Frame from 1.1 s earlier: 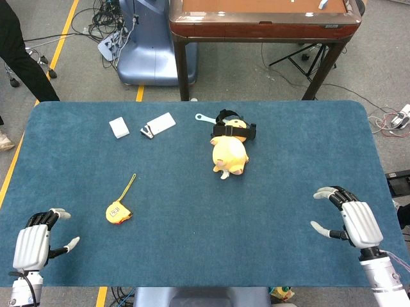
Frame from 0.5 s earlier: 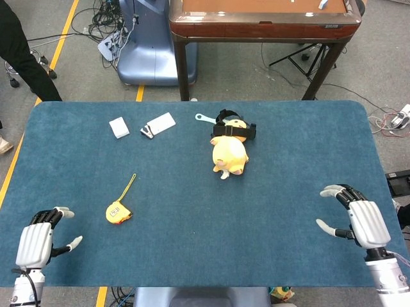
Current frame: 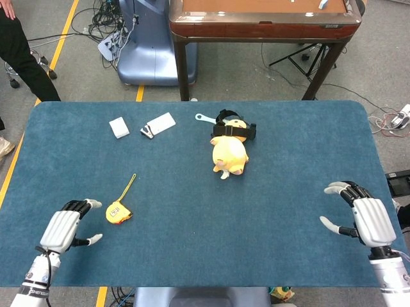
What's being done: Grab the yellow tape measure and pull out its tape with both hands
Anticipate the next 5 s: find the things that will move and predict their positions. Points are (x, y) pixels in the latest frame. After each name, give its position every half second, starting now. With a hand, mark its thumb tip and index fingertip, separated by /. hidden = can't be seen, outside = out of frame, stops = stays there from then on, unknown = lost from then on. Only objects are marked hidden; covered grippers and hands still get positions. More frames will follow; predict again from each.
yellow tape measure: (118, 213) (118, 213) (118, 213) (114, 217) (109, 220) (108, 220) (108, 220) (109, 219) (114, 213) (129, 203) (147, 196)
left robot hand: (102, 235)/(101, 205) (116, 235)/(126, 199) (119, 234)/(133, 201) (110, 239)/(123, 206) (105, 238)/(115, 206) (105, 233)/(112, 205) (107, 232)/(112, 206) (109, 232)/(112, 208) (115, 226)/(117, 202) (129, 217)/(132, 191) (147, 211)/(150, 184)
right robot hand: (320, 217)/(324, 191) (324, 219)/(329, 193) (326, 219)/(332, 194) (324, 219)/(329, 194) (323, 220)/(327, 194) (323, 220)/(328, 194) (323, 220)/(328, 194) (323, 220)/(327, 194) (317, 218)/(321, 192) (283, 210)/(285, 186) (241, 201)/(240, 180)

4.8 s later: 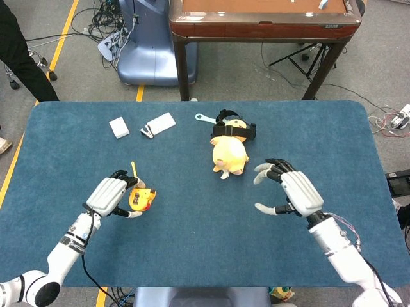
yellow tape measure: (142, 199) (156, 193) (163, 192) (165, 192) (166, 192) (165, 193) (165, 193) (161, 192) (158, 192) (150, 192) (142, 195)
left robot hand: (142, 213)/(144, 187) (156, 207)/(158, 180) (163, 207)/(164, 179) (166, 207)/(167, 180) (168, 207)/(169, 180) (166, 208)/(168, 181) (166, 208)/(168, 181) (162, 206)/(163, 180) (159, 206)/(160, 180) (152, 206)/(152, 180) (143, 210)/(143, 184)
right robot hand: (255, 205)/(255, 183) (219, 196)/(218, 177) (194, 193)/(194, 176) (183, 194)/(183, 177) (177, 194)/(178, 179) (176, 192)/(176, 177) (173, 194)/(174, 180) (176, 189)/(178, 183) (179, 185)/(180, 181) (191, 180)/(192, 176) (224, 174)/(225, 171)

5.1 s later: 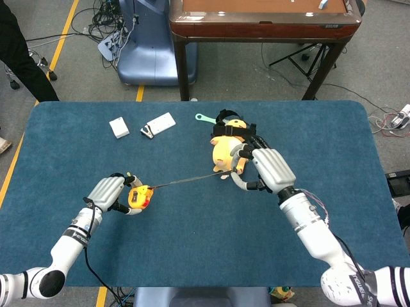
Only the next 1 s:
right robot hand: (232, 173)/(233, 169) (248, 170)/(249, 166) (247, 171)/(248, 167)

